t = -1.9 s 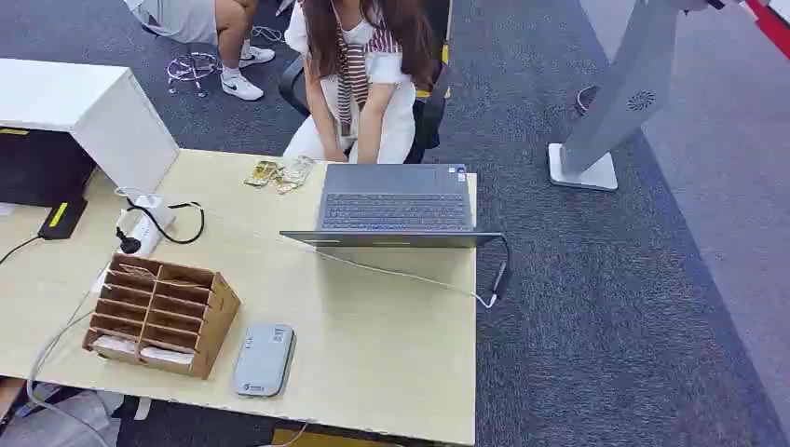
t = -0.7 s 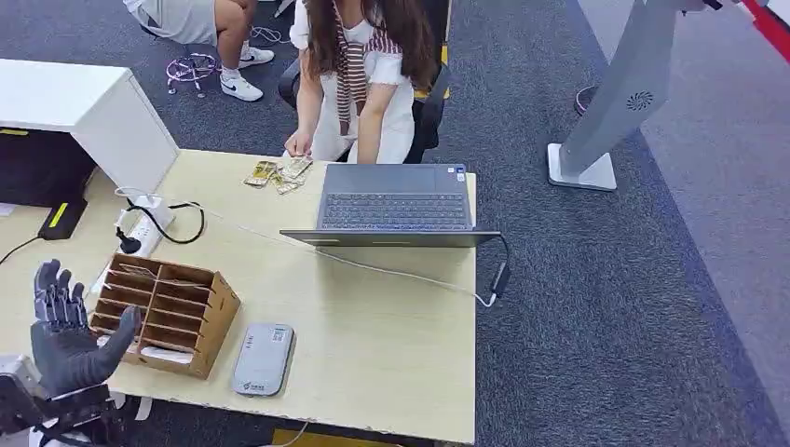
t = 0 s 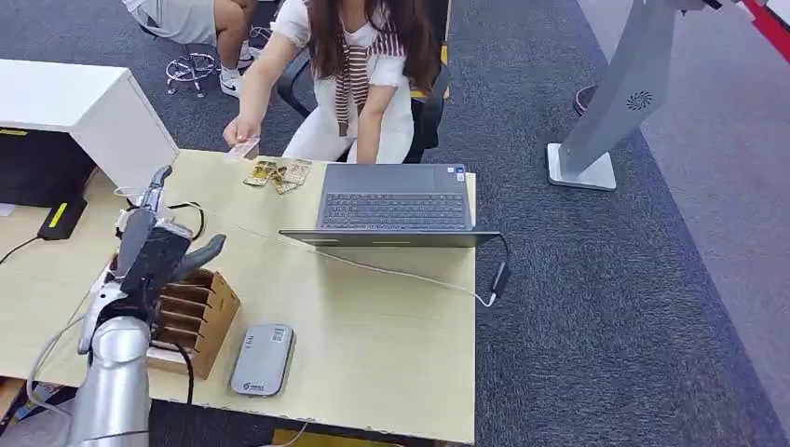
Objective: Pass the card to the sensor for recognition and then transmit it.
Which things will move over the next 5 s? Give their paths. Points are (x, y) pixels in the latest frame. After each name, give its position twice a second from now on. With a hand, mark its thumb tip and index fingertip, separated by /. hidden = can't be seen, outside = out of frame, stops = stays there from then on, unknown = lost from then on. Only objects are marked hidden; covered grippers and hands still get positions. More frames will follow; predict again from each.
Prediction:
white card: (242, 149) (222, 184) (197, 177) (186, 167) (185, 151) (211, 222) (230, 282) (236, 325) (239, 349) (242, 360) (246, 356)
yellow picture card: (260, 174) (260, 174) (260, 174) (260, 174) (260, 174) (259, 176) (255, 179) (247, 186) stops
yellow picture card: (264, 170) (264, 170) (264, 170) (264, 170) (264, 170) (263, 170) (227, 207) (139, 298) (104, 347) hidden hidden
robot hand: (222, 238)/(168, 168) (205, 205)/(189, 127) (189, 185)/(174, 99) (184, 177)/(176, 98) (176, 158)/(176, 136) (203, 234)/(207, 209) (222, 295)/(230, 270) (229, 334)/(239, 311) (233, 355)/(245, 333) (235, 364)/(247, 342) (239, 362)/(251, 340)
human hand on the left: (246, 138)/(235, 146) (227, 172)/(215, 178) (201, 169)/(189, 174) (189, 162)/(178, 170) (186, 152)/(179, 165) (230, 161)/(220, 175) (218, 202)/(208, 215) (119, 289)/(116, 300) (68, 325)/(51, 345) (102, 265)/(85, 279) (206, 196)/(189, 211)

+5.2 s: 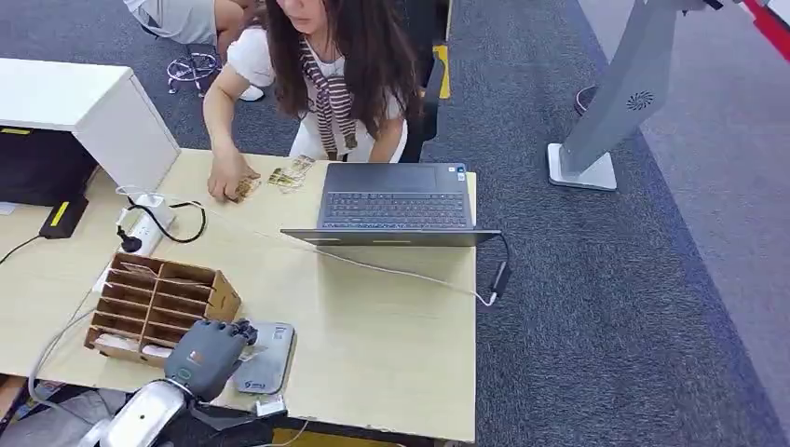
white card: (248, 352) (220, 223) (175, 122) (222, 137) (267, 153) (292, 167) (294, 170) (294, 170) (294, 170) hidden (294, 170)
yellow picture card: (243, 189) (238, 190) (239, 188) (239, 188) (239, 188) (240, 188) (242, 188) (242, 188) (109, 210) hidden hidden
robot hand: (241, 358)/(253, 336) (207, 240)/(217, 216) (170, 132)/(172, 105) (174, 136)/(169, 70) (186, 159)/(175, 72) (200, 231)/(184, 158) (192, 294)/(177, 226) (185, 316)/(184, 243) (186, 316)/(184, 242) (186, 317)/(184, 243) (195, 334)/(202, 262)
human hand on the left: (257, 177)/(235, 198) (249, 184)/(221, 198) (238, 144)/(204, 138) (249, 139)/(227, 140) (267, 142)/(255, 147) (272, 163)/(255, 173) (252, 178)/(224, 196) (255, 179)/(227, 198) (116, 201)/(107, 220) (142, 315)/(126, 333) (127, 278)/(108, 297)

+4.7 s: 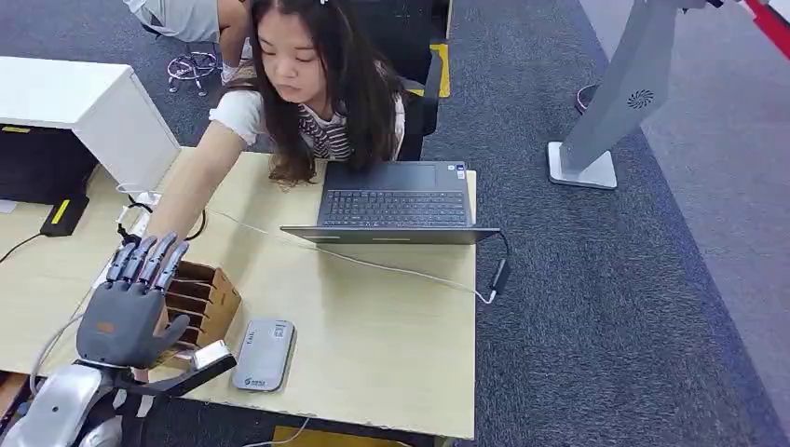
yellow picture card: hidden hidden hidden (153, 356) (151, 356) (151, 357) (151, 357) (151, 357) (153, 354) (158, 346) (161, 318)
robot hand: (186, 317)/(185, 245) (201, 346)/(214, 274) (183, 365)/(186, 290) (167, 377)/(163, 301) (153, 375)/(144, 299) (138, 374)/(125, 298) (137, 375)/(123, 301) (145, 374)/(134, 303) (145, 366)/(139, 314) (140, 350)/(140, 335) (139, 320)/(139, 307)
human hand on the left: (159, 342)/(142, 377) (106, 236)/(85, 243) outside outside outside outside outside outside outside outside outside

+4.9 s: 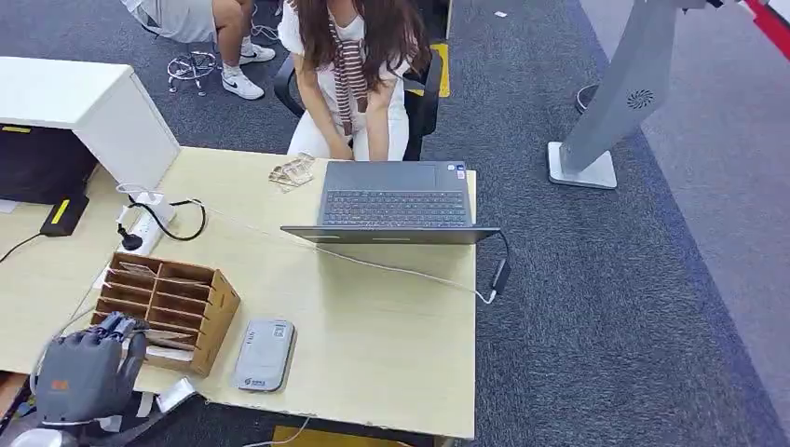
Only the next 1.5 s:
yellow picture card: (162, 335) (157, 251) (153, 167) (151, 116)
robot hand: (140, 337)/(140, 324) (139, 254)/(139, 239) (139, 171)/(138, 154) (138, 121)/(137, 102)

